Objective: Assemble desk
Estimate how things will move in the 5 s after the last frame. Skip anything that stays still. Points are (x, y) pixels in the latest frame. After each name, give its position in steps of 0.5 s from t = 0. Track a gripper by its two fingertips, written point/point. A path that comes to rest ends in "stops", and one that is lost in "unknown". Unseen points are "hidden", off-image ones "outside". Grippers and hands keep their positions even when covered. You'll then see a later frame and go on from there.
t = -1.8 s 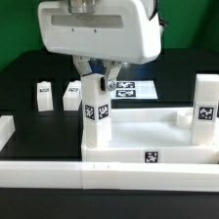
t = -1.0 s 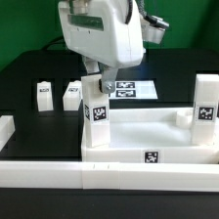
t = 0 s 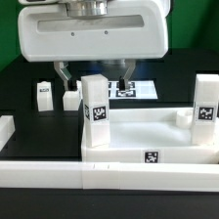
gripper: (75, 90)/(119, 89) (74, 93)/(118, 88) (87, 92)/(106, 90) (87, 91)/(106, 91) (91, 91)/(106, 93) (94, 90)/(106, 95) (81, 90)/(116, 95) (75, 94)/(119, 93) (74, 95)/(116, 90) (86, 94)/(104, 91) (86, 93)/(105, 92)

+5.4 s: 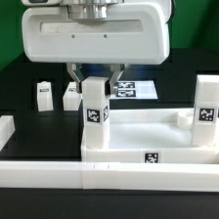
white desk top: (151, 137) (151, 137) (151, 137) (151, 137) (151, 137) (151, 137) (151, 138) (152, 139) (149, 140) (146, 141) (145, 141)
white desk leg: (96, 113) (96, 113) (96, 113) (96, 113) (96, 113) (97, 113) (98, 113) (96, 114) (93, 114) (88, 115) (88, 115)
white desk leg: (206, 111) (206, 111) (206, 111) (206, 111) (206, 111) (206, 111) (206, 112) (207, 114) (205, 116) (202, 119) (201, 120)
gripper: (87, 92)/(106, 93) (92, 91)/(105, 94) (86, 91)/(111, 97) (76, 93)/(120, 94) (74, 97)/(118, 92) (78, 97)/(111, 92) (85, 96)/(104, 93) (86, 95)/(106, 95) (83, 93)/(100, 96) (75, 91)/(107, 97) (101, 81)/(132, 87)

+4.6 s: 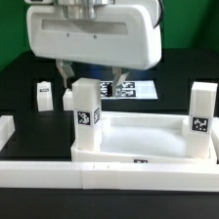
white desk top: (145, 141) (145, 141) (145, 141) (145, 141) (145, 141) (145, 141) (145, 141) (145, 141) (144, 140) (140, 137) (137, 133)
white desk leg: (88, 115) (88, 115) (88, 115) (88, 115) (88, 115) (88, 115) (88, 115) (88, 115) (88, 115) (91, 115) (93, 116)
white desk leg: (201, 120) (201, 120) (201, 120) (201, 120) (201, 120) (201, 120) (201, 120) (201, 120) (201, 119) (197, 111) (194, 103)
gripper: (75, 87)/(111, 94) (101, 82)/(133, 88) (107, 81)/(135, 88) (117, 82)/(141, 90) (128, 83)/(137, 94) (132, 89)/(137, 101) (133, 106)/(137, 122) (129, 114)/(135, 132) (130, 120)/(132, 125) (128, 121)/(129, 123) (109, 119)/(110, 120)

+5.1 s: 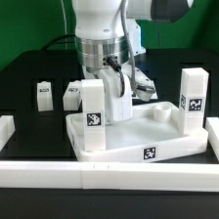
white desk top: (136, 133) (138, 131) (132, 127) (137, 122) (143, 118) (141, 115) (135, 114) (133, 115) (131, 118) (130, 120) (141, 129)
white desk leg: (94, 116) (109, 116) (136, 112) (155, 105) (175, 97) (182, 91) (180, 85) (179, 82) (177, 81) (176, 79) hidden
white desk leg: (193, 101) (196, 95) (182, 84) (171, 78) (160, 72) hidden hidden hidden hidden (92, 78) (98, 85)
gripper: (105, 119)/(106, 121) (103, 119)/(105, 121) (93, 120)/(96, 121) (96, 120)/(99, 121) (105, 124)/(108, 124) (109, 126)/(112, 125) (107, 127)/(110, 126) (124, 130)/(126, 129) (128, 132)/(129, 130) (143, 138)/(143, 136) (152, 152)/(152, 150)

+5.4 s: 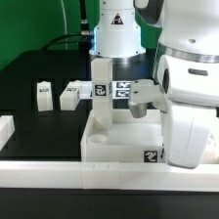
gripper: (168, 159)/(168, 157) (169, 155)/(169, 153) (169, 143)/(167, 124) (155, 138)/(156, 119) (120, 135)/(137, 117) (103, 127)/(138, 118) (66, 117)/(111, 116) (60, 113)/(105, 118) (24, 103)/(61, 107) (18, 101)/(51, 105) (32, 94)/(60, 97)

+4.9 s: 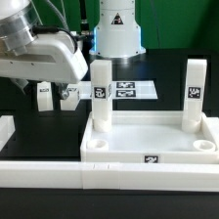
white desk leg: (71, 96) (71, 96) (71, 96) (71, 96) (71, 96) (71, 96) (71, 96) (71, 96) (71, 95) (69, 91) (68, 78)
white desk leg: (45, 96) (45, 96) (45, 96) (45, 96) (45, 96) (47, 94) (48, 93) stops
gripper: (32, 94)/(60, 97) (30, 96)/(58, 98) (34, 96)/(61, 97) (38, 96)/(63, 97) (42, 100)/(68, 101) (50, 98)/(75, 100) (51, 98)/(76, 101) (56, 100)/(80, 103) (64, 102)/(75, 103) (58, 100)/(69, 101) (53, 82)/(65, 82)

